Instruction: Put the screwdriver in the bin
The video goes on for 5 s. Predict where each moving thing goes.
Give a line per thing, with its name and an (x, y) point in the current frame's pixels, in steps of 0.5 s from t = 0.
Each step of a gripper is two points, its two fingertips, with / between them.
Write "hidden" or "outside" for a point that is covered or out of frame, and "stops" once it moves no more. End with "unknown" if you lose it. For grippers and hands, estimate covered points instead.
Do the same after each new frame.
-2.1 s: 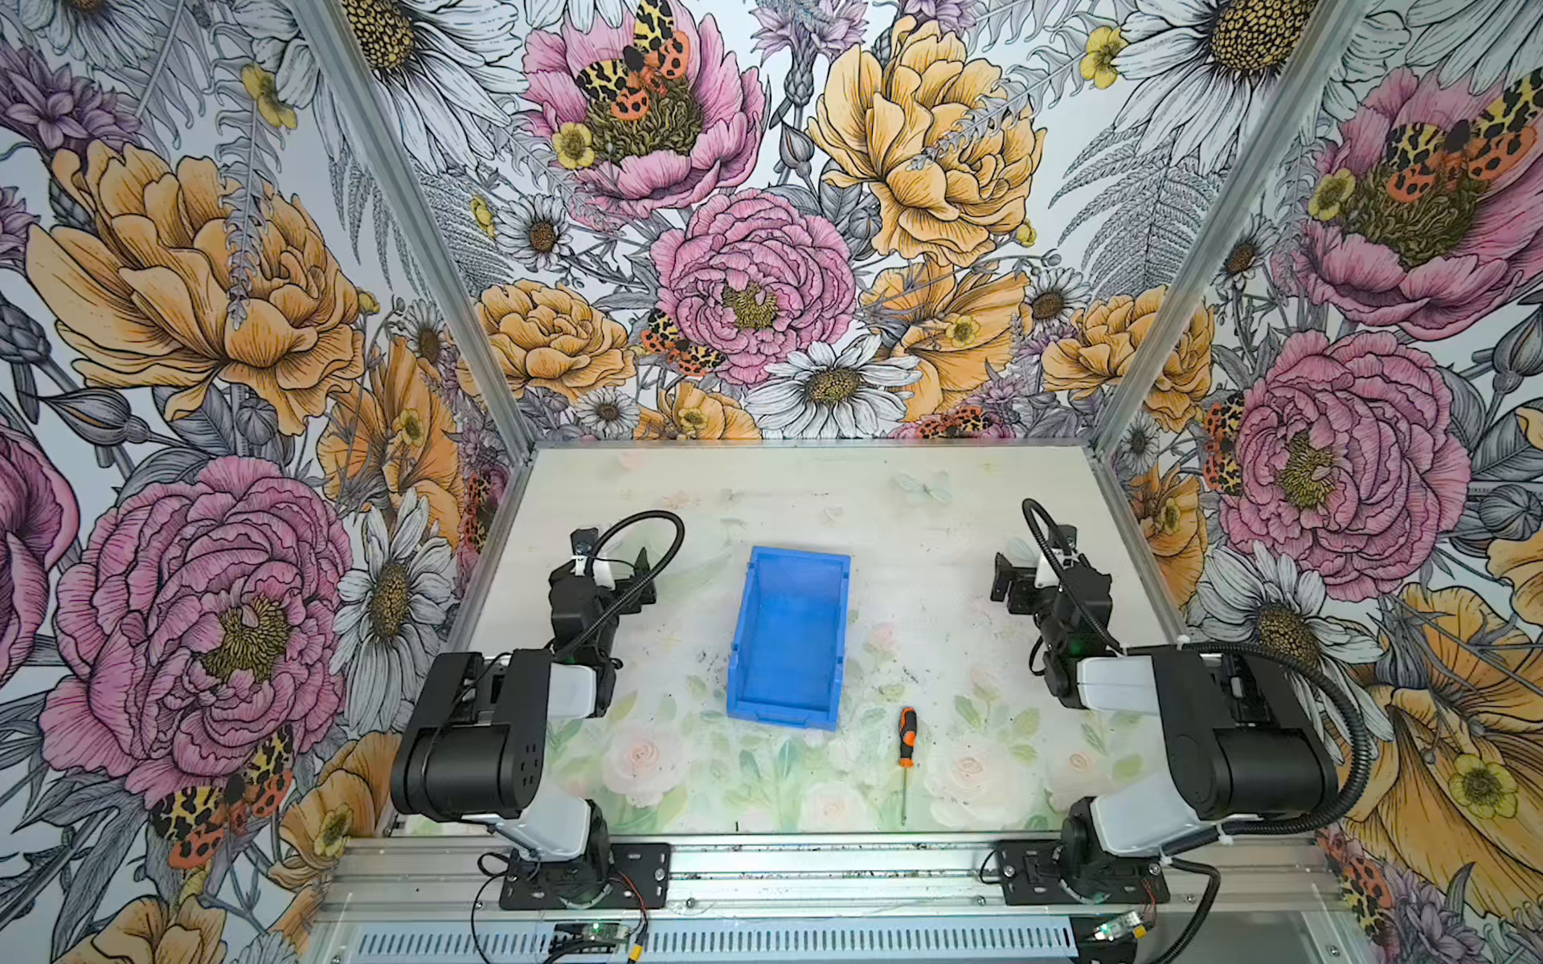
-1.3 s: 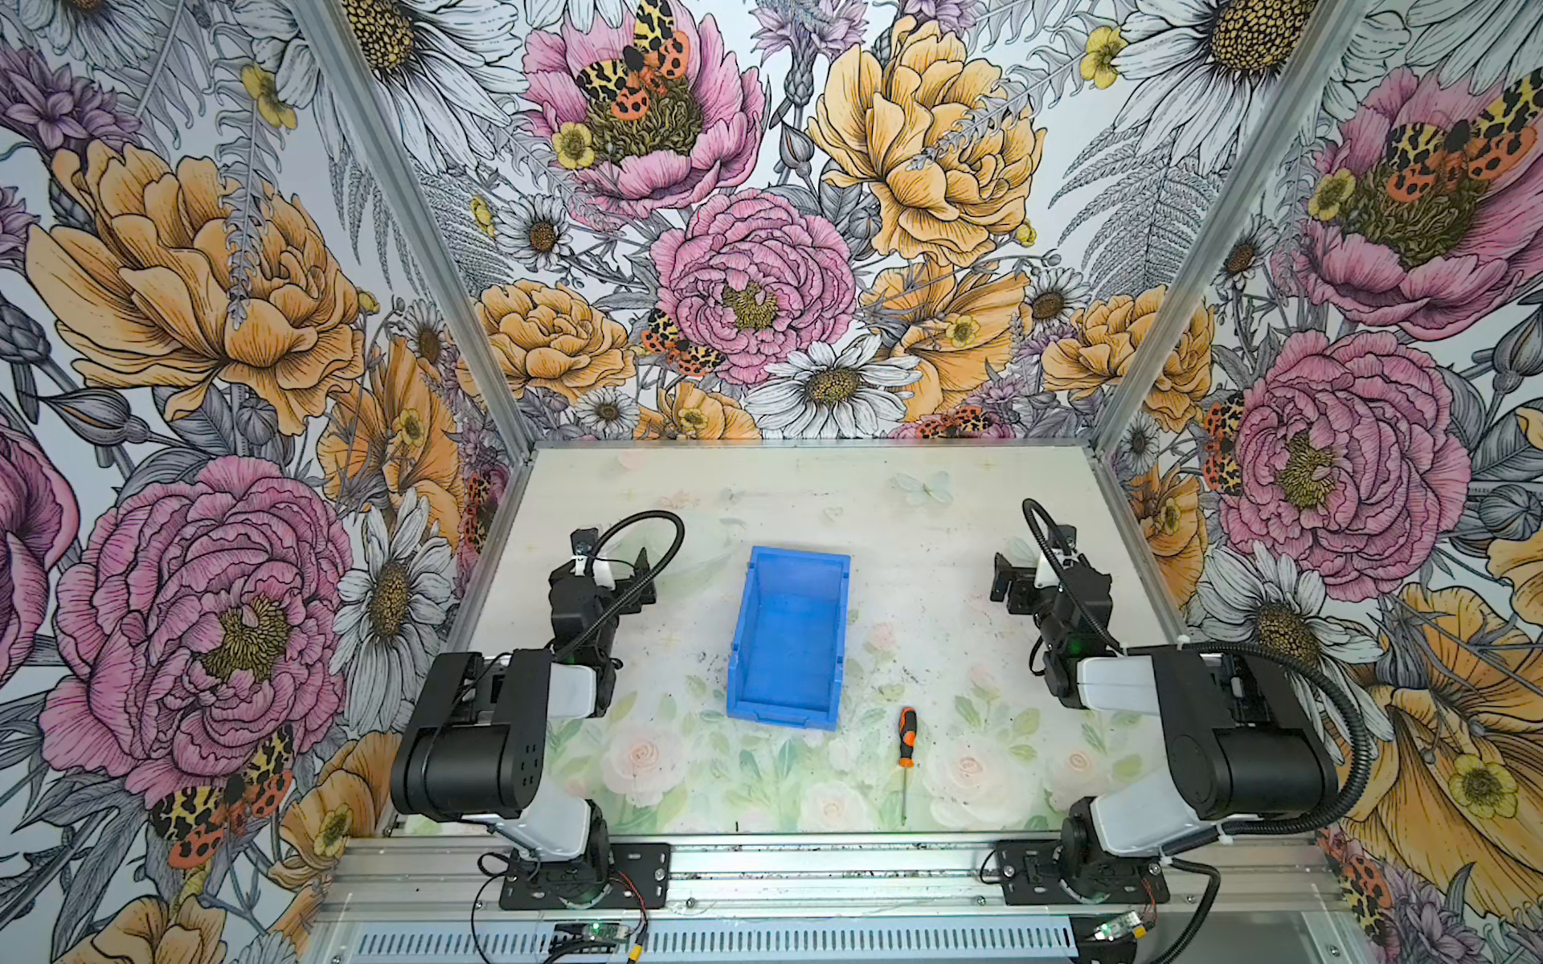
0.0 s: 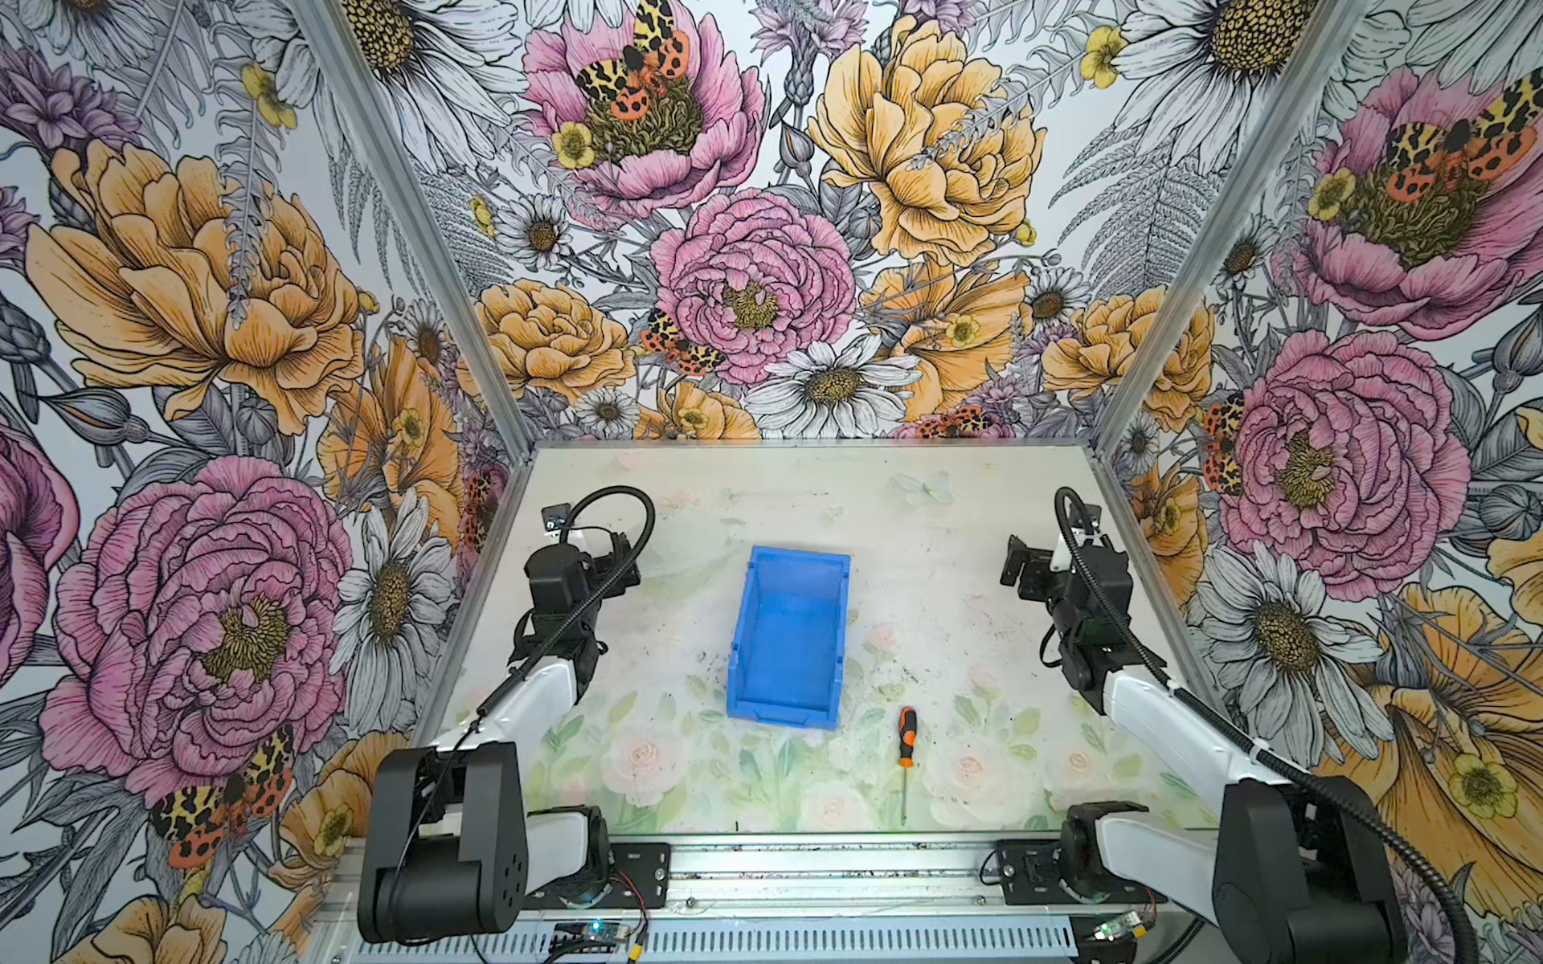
orange and black screwdriver: (907, 757) (907, 757) (907, 757) (907, 757) (907, 757) (907, 757) (909, 757) (903, 742) (880, 693) (841, 646) (804, 633)
left gripper: (581, 547)/(624, 542) (613, 562)/(656, 558) (678, 603)/(717, 602) (728, 646)/(762, 656) (735, 668)/(767, 680) (733, 675)/(762, 684) (731, 673)/(758, 680) (730, 672)/(755, 677) stops
right gripper: (1010, 545)/(1054, 549) (963, 563)/(1006, 565) (931, 610)/(973, 609) (919, 646)/(960, 644) (897, 689)/(935, 687) (892, 721)/(928, 718) (896, 733)/(921, 732) (891, 720)/(910, 720) (869, 670)/(889, 670) (831, 622)/(851, 622) (795, 608)/(814, 608)

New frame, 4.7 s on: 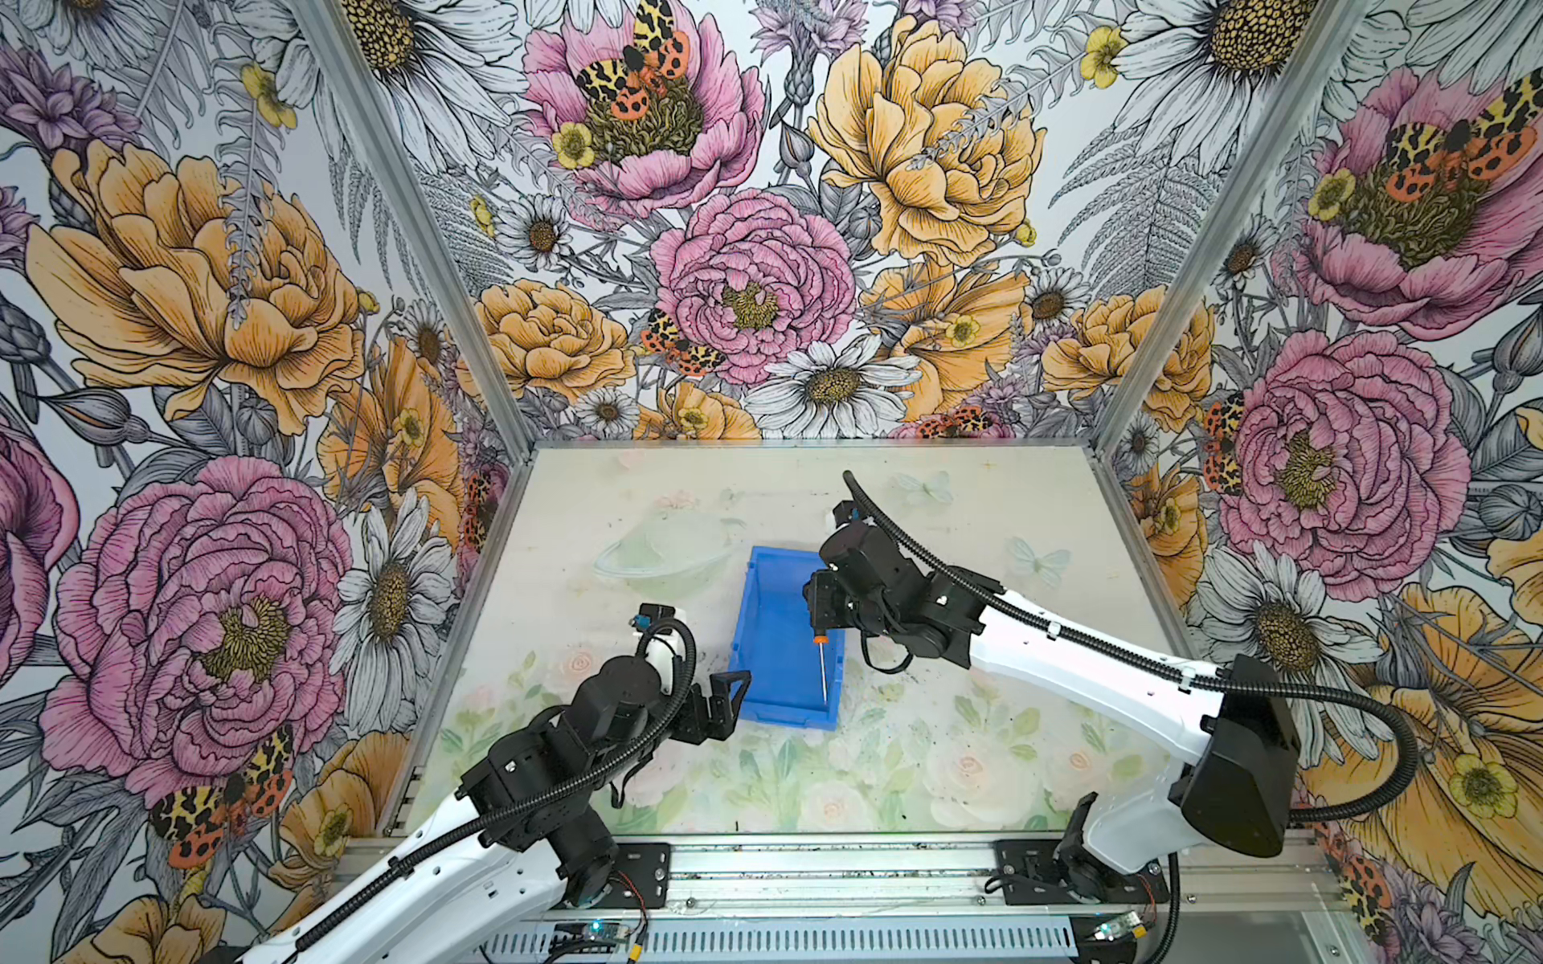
orange and black screwdriver: (820, 634) (791, 631) (780, 644) (783, 654) (786, 657) (796, 658) (808, 658) (820, 657) stops
left gripper: (726, 675)/(750, 677) (721, 672)/(743, 675) (719, 672)/(740, 675) (718, 672)/(740, 675) (718, 672)/(740, 675) (718, 672)/(740, 675) (709, 670)/(735, 672) (684, 655)/(716, 656) (656, 631)/(694, 631) (612, 598)/(653, 593) (605, 593)/(647, 587)
right gripper: (810, 610)/(829, 610) (781, 607)/(801, 607) (770, 622)/(790, 622) (771, 635)/(793, 635) (766, 638)/(799, 636) (766, 631)/(802, 629) (783, 612)/(821, 611) (851, 587)/(891, 588) (967, 578)/(1010, 581) (993, 593)/(1037, 595) (1006, 585)/(1049, 589)

